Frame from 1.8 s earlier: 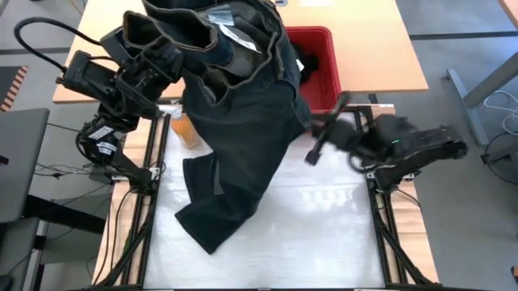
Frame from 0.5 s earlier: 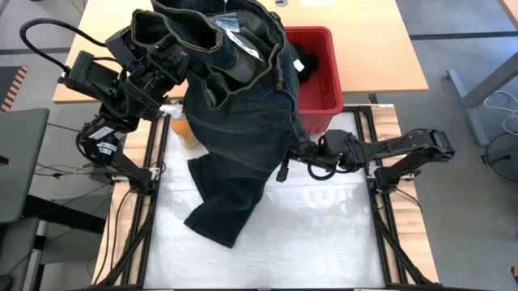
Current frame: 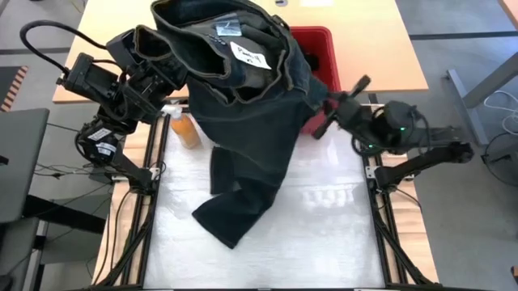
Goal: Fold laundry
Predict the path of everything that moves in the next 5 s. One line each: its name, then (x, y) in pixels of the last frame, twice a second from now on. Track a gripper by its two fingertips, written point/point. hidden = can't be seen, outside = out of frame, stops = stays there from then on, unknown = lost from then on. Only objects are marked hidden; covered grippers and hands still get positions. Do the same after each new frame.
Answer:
dark blue jeans: (240, 102) (236, 102) (234, 101) (235, 101) (217, 116) (198, 129) (222, 145) (272, 152) (302, 150) (306, 150) (328, 148)
robot's left gripper: (194, 31)/(192, 32) (189, 24)/(188, 25) (188, 17)/(187, 18) (191, 15)/(190, 16) (170, 67)/(167, 68) (141, 85)/(139, 88) (162, 90)/(160, 92) (218, 172)/(217, 174) (248, 192)/(246, 199) (230, 193)/(228, 207) (235, 182)/(227, 199)
robot's right gripper: (315, 81)/(316, 81) (324, 93)/(325, 93) (285, 179)/(285, 178) (236, 197)/(236, 197) (252, 113)/(253, 113) (271, 108)/(272, 108) (277, 104)/(277, 104) (332, 78)/(333, 78) (351, 89)/(352, 89) (351, 95)/(351, 95) (362, 93)/(362, 92)

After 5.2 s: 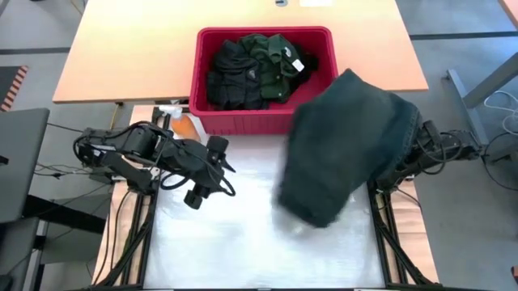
dark blue jeans: (344, 146) (342, 159) (340, 171) (335, 169) (332, 174) (326, 174) (321, 177) (316, 180) (308, 179) (298, 176) (285, 171)
robot's left gripper: (233, 171)/(226, 187) (260, 174)/(254, 190) (270, 156)/(265, 159) (280, 149)/(277, 154) (288, 153)/(283, 159) (293, 149)/(285, 156) (296, 149)/(292, 156) (296, 150)/(293, 155) (289, 151)/(289, 152) (274, 141)/(274, 141) (272, 130)/(272, 131)
robot's right gripper: (368, 92)/(368, 92) (357, 112)/(357, 112) (341, 135)/(341, 135) (333, 141)/(333, 140) (327, 143)/(327, 143) (324, 147)/(324, 146) (318, 159)/(318, 158) (315, 173)/(315, 172) (314, 167)/(314, 164) (334, 170)/(330, 156) (350, 164)/(339, 152)

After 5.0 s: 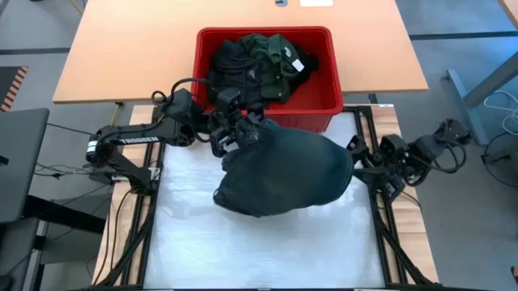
dark blue jeans: (285, 171) (279, 162) (271, 167) (276, 165) (281, 164) (285, 163) (284, 168) (288, 171) (292, 172) (295, 175) (289, 164)
robot's left gripper: (272, 130)/(272, 131) (256, 122)/(256, 122) (257, 125)/(257, 125) (258, 135)/(258, 135) (259, 135)/(259, 135) (260, 128)/(260, 128) (266, 142)/(265, 143) (272, 144)/(264, 153) (275, 143)/(273, 148) (287, 148)/(283, 151) (281, 126)/(281, 126)
robot's right gripper: (350, 164)/(339, 152) (353, 160)/(340, 152) (337, 163)/(324, 161) (329, 155)/(321, 154) (311, 142)/(304, 142) (331, 120)/(329, 119) (317, 129)/(317, 128) (315, 141)/(315, 140) (312, 151)/(312, 150) (308, 154)/(308, 153) (328, 137)/(327, 136)

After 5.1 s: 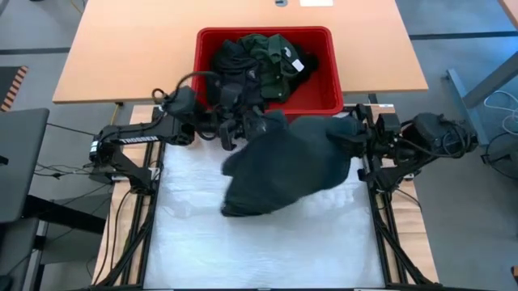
dark blue jeans: (287, 162) (274, 151) (273, 155) (272, 159) (271, 163) (268, 170) (275, 165) (275, 182) (273, 206) (271, 230) (270, 232)
robot's left gripper: (278, 117)/(278, 117) (276, 101)/(276, 101) (273, 105)/(273, 105) (274, 116)/(274, 116) (274, 127)/(274, 127) (274, 134)/(274, 134) (280, 115)/(280, 115) (280, 66)/(280, 66) (279, 221)/(279, 221) (265, 225)/(265, 225) (259, 191)/(259, 191)
robot's right gripper: (330, 134)/(330, 133) (322, 137)/(322, 128) (354, 149)/(348, 130) (327, 136)/(331, 115) (297, 146)/(300, 126) (280, 161)/(282, 144) (302, 130)/(302, 128) (301, 91)/(302, 89) (296, 229)/(295, 227) (276, 221)/(276, 220) (280, 195)/(281, 190)

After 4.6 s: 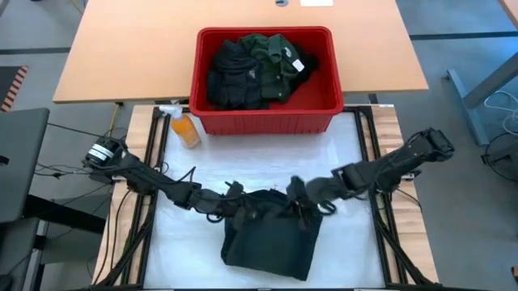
dark blue jeans: (271, 235) (270, 231) (270, 226) (269, 226) (266, 221) (275, 200) (286, 190) (286, 190) (284, 189) (283, 189) (296, 196)
robot's left gripper: (263, 215)/(263, 215) (257, 189)/(258, 189) (248, 169)/(252, 173) (236, 182)/(239, 187) (221, 192)/(225, 197) (222, 197)/(225, 200) (242, 188)/(245, 190) (276, 209)/(277, 210) (269, 197)/(269, 197) (256, 175)/(256, 175) (228, 169)/(232, 174)
robot's right gripper: (279, 210)/(279, 209) (281, 194)/(282, 187) (287, 193)/(288, 182) (260, 228)/(260, 228) (247, 228)/(247, 228) (263, 202)/(263, 202) (286, 213)/(286, 212) (314, 221)/(314, 221) (297, 202)/(297, 202) (279, 198)/(279, 198) (301, 213)/(301, 213)

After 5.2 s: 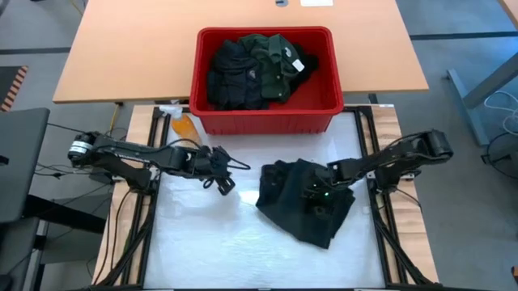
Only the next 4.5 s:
dark blue jeans: (304, 200) (304, 198) (308, 191) (307, 186) (304, 188) (309, 188) (317, 187) stops
robot's left gripper: (229, 169)/(233, 175) (257, 195)/(259, 197) (277, 220)/(278, 220) (267, 201)/(267, 201) (264, 201)/(264, 201) (248, 168)/(250, 173) (240, 167)/(243, 172) (235, 170)/(238, 174) stops
robot's right gripper: (305, 210)/(305, 210) (325, 218)/(325, 218) (336, 194)/(337, 194) (312, 194)/(312, 194) (291, 193)/(291, 193) (310, 196)/(310, 195) (303, 179)/(303, 179) (293, 181)/(293, 181) (288, 174)/(288, 174) (287, 167)/(287, 167)

